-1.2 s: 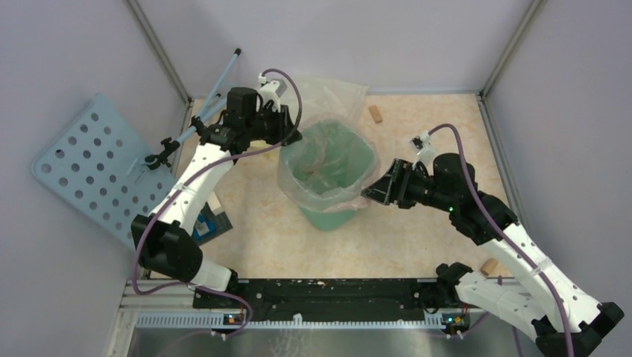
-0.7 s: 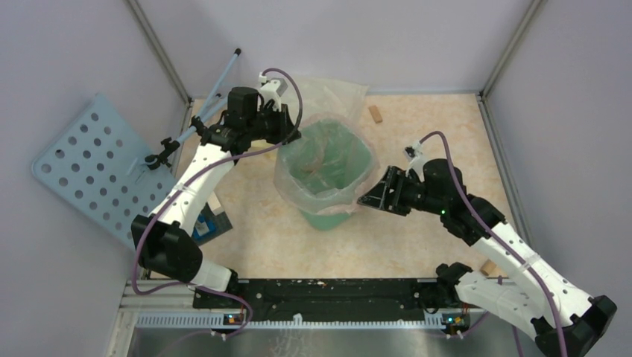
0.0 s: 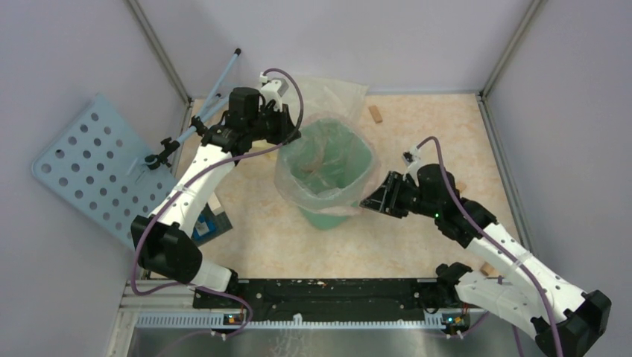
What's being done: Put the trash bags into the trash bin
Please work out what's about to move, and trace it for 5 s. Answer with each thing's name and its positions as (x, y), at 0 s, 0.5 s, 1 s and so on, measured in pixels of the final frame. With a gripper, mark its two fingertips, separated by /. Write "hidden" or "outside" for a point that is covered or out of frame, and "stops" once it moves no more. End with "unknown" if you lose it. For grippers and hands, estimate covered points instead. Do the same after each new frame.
robot's left gripper: (298, 133)/(300, 133) (298, 133)/(300, 134) (298, 133)/(300, 134) (298, 133)/(300, 134) (298, 134)/(300, 134) (297, 133)/(301, 134) (284, 129)/(305, 134) (262, 117)/(290, 124) (239, 153)/(269, 159) (237, 165)/(267, 171) (236, 165)/(266, 172)
robot's right gripper: (361, 203)/(369, 205) (368, 221)/(377, 223) (369, 202)/(378, 200) (358, 205)/(370, 204) (359, 224)/(373, 224) (364, 218)/(379, 214) (385, 200)/(407, 204) (397, 186)/(422, 191) (376, 164)/(402, 168) (367, 148)/(387, 151) (364, 150)/(373, 150)

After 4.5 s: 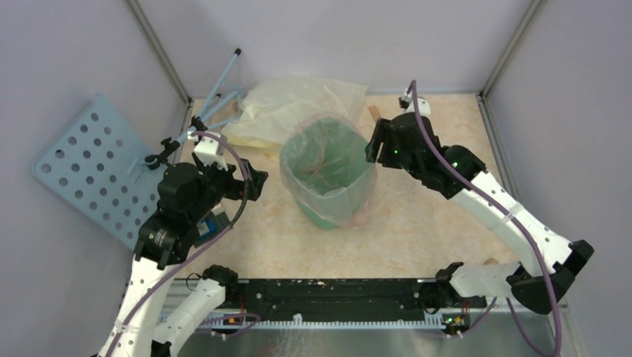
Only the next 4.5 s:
green trash bin: (328, 174) (328, 174) (330, 171) (365, 158) (380, 137) (383, 130) stops
translucent pink trash bag: (329, 170) (329, 170) (331, 168) (366, 154) (382, 132) (385, 125) stops
small blue block: (203, 227) (203, 227) (203, 227) (203, 227) hidden hidden (189, 219) stops
robot's left gripper: (237, 165)/(267, 171) (235, 165)/(266, 173) (237, 164)/(267, 173) (246, 165)/(274, 174) (257, 168)/(283, 174) (258, 167)/(283, 169) (263, 179)/(287, 180) (253, 180)/(279, 184) (232, 187)/(259, 187) (226, 177)/(253, 176)
robot's right gripper: (367, 148)/(386, 151) (364, 150)/(373, 150) (374, 151)/(374, 151) (420, 138)/(420, 138) (435, 122)/(435, 122) (410, 106)/(429, 117) (435, 137)/(456, 145) (428, 172)/(450, 177) (431, 176)/(454, 180) (429, 170)/(455, 175)

